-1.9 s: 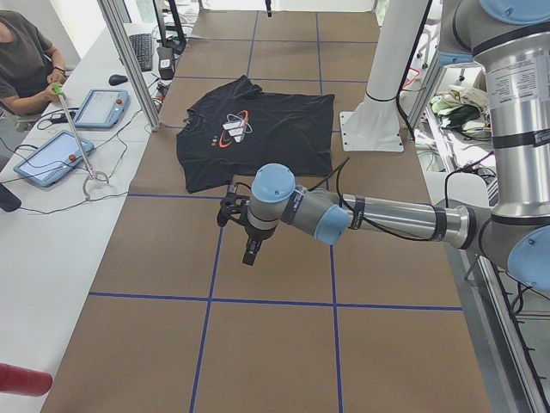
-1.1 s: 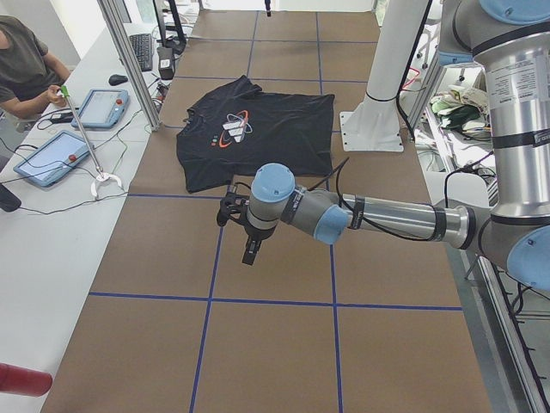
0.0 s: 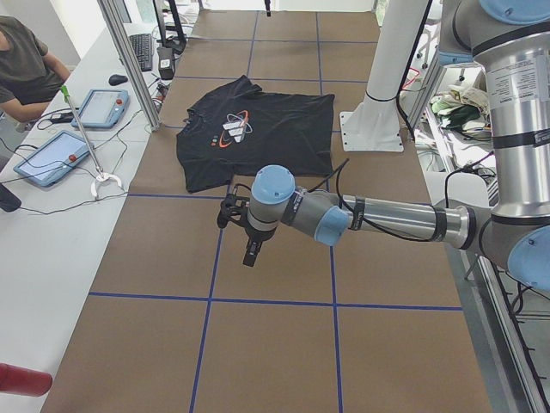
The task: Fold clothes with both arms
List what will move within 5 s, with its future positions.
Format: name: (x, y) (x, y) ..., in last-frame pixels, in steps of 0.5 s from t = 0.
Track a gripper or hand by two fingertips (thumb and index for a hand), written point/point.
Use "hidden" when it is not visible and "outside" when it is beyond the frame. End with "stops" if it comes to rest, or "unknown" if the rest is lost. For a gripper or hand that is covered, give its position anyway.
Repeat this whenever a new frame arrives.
robot's left gripper: (249, 260)/(258, 233) (248, 258)/(258, 231) (247, 256)/(257, 229) (244, 253)/(255, 226) (243, 252)/(255, 226) (243, 250)/(255, 224) (243, 250)/(255, 224) (243, 250)/(255, 224) (243, 250)/(255, 224) (239, 244)/(252, 219) (236, 240)/(249, 215)
robot's right gripper: (270, 16)/(270, 9) (270, 16)/(269, 9) (266, 22)/(265, 15) (261, 40)/(264, 34) (253, 58)/(257, 51) (240, 70)/(245, 63) (240, 75)/(246, 69) (242, 77)/(246, 72) (244, 76)/(244, 76) (242, 75)/(242, 75) (230, 83)/(230, 83)

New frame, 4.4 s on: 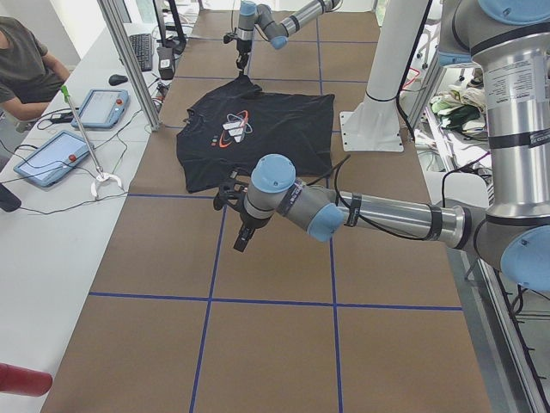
robot's left gripper: (240, 245)/(253, 220) (236, 241)/(249, 215) (231, 235)/(244, 209) (220, 205)/(230, 181) (211, 182)/(220, 161) (198, 192)/(207, 173) (189, 196)/(197, 181) (189, 195)/(196, 184) (188, 196)/(194, 187) (190, 190)/(190, 190) (194, 176)/(194, 176)
robot's right gripper: (242, 75)/(242, 75) (231, 81)/(231, 81) (222, 97)/(223, 97) (220, 100)/(223, 99) (223, 92)/(232, 88) (235, 82)/(244, 79) (240, 78)/(248, 75) stops

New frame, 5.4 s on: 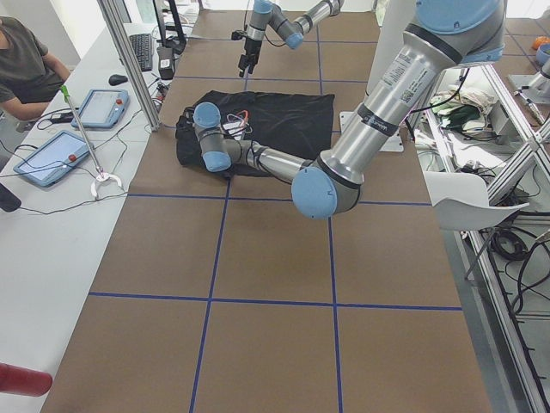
robot's left gripper: (205, 150)/(205, 150) (212, 132)/(212, 132) (209, 133)/(210, 127) (223, 133)/(225, 113) (233, 132)/(235, 111) (233, 132)/(236, 112) (234, 133)/(236, 113) (234, 134)/(236, 113) (234, 134)/(236, 114) (248, 141)/(247, 120) (289, 153)/(284, 133)
robot's right gripper: (242, 77)/(250, 73) (242, 77)/(250, 74) (243, 78)/(251, 74) (261, 76)/(271, 74) (302, 79)/(310, 76) (323, 88)/(329, 83) (329, 97)/(336, 92) (329, 98)/(335, 94) (329, 99)/(331, 96) (330, 91)/(330, 91) (330, 86)/(331, 86)

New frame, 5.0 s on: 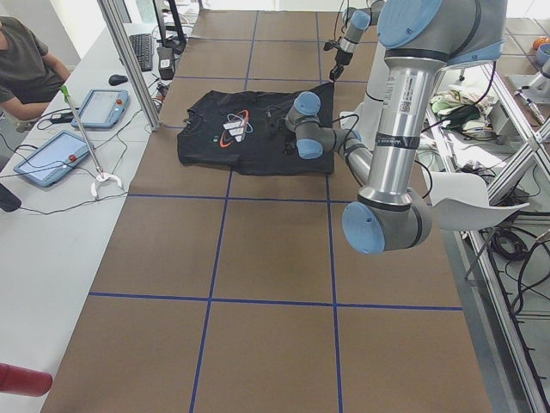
black printed t-shirt: (259, 132) (259, 132) (259, 132) (259, 132) (259, 132) (260, 129) (259, 127) (246, 127) (235, 128) (232, 128) (229, 130)
hand on the right: outside outside outside outside outside outside (94, 58)/(101, 58) (106, 60)/(112, 60) (114, 62)/(121, 61) stops
robot's left gripper: (289, 153)/(284, 133) (319, 167)/(313, 148) (330, 176)/(325, 158) (330, 178)/(326, 163) (328, 171)/(327, 170) (332, 157)/(332, 156) (326, 133)/(325, 132) (276, 132)/(276, 131) (234, 139)/(234, 138) (207, 145)/(207, 144) (192, 154)/(192, 153)
robot's right gripper: (330, 86)/(331, 86) (330, 86)/(330, 86) (331, 86)/(331, 86) (331, 86)/(331, 86) (331, 86)/(331, 86) (329, 83)/(329, 82) (321, 67)/(322, 67) (290, 61)/(290, 61) (252, 67)/(252, 67) (226, 73)/(226, 73) (214, 80)/(215, 79)

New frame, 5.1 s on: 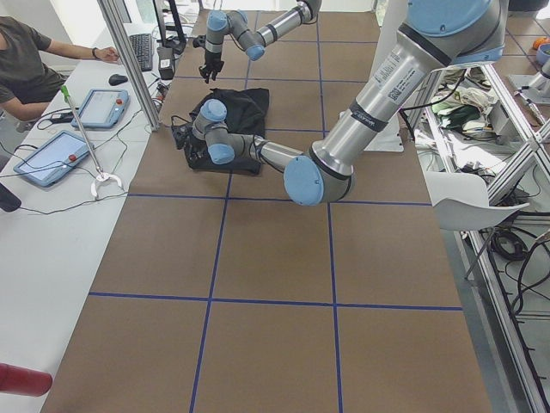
black printed t-shirt: (228, 131) (228, 131) (228, 131) (228, 131) (228, 131) (228, 131) (231, 130) (252, 124) (272, 117) stops
robot's left gripper: (190, 157)/(188, 151) (187, 158)/(182, 140) (187, 157)/(182, 138) (187, 155)/(182, 137) (187, 156)/(182, 137) (188, 159)/(183, 140) (189, 159)/(184, 140) (193, 156)/(188, 137) (205, 155)/(200, 136) (220, 155)/(216, 135) (249, 162)/(245, 146)
robot's right gripper: (209, 82)/(214, 80) (212, 80)/(224, 75) (245, 85)/(257, 82) (261, 89)/(272, 85) (265, 92)/(275, 89) (268, 93)/(270, 92) (268, 88)/(268, 88) (290, 79)/(290, 79) (334, 84)/(334, 84) (336, 86)/(343, 81) (305, 73)/(317, 69)

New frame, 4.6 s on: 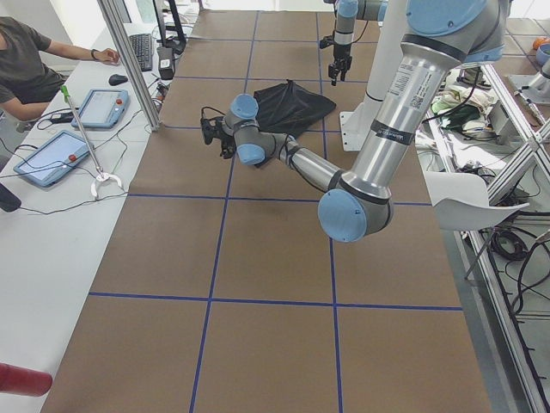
black printed t-shirt: (275, 119) (275, 119) (275, 119) (275, 119) (271, 119) (254, 124) (243, 128) stops
robot's left gripper: (225, 155)/(220, 136) (252, 163)/(248, 148) (259, 166)/(257, 155) (260, 163)/(260, 161) (243, 159)/(243, 159) (199, 144)/(199, 144) (181, 132)/(181, 131) (193, 135)/(194, 120) (210, 144)/(211, 127) stops
robot's right gripper: (332, 84)/(340, 80) (302, 72)/(314, 67) (296, 71)/(308, 67) (296, 73)/(307, 68) (295, 74)/(306, 69) (294, 74)/(306, 69) (294, 74)/(306, 69) (287, 86)/(299, 81) (285, 98)/(298, 94) (290, 108)/(303, 106) (288, 109)/(300, 107)

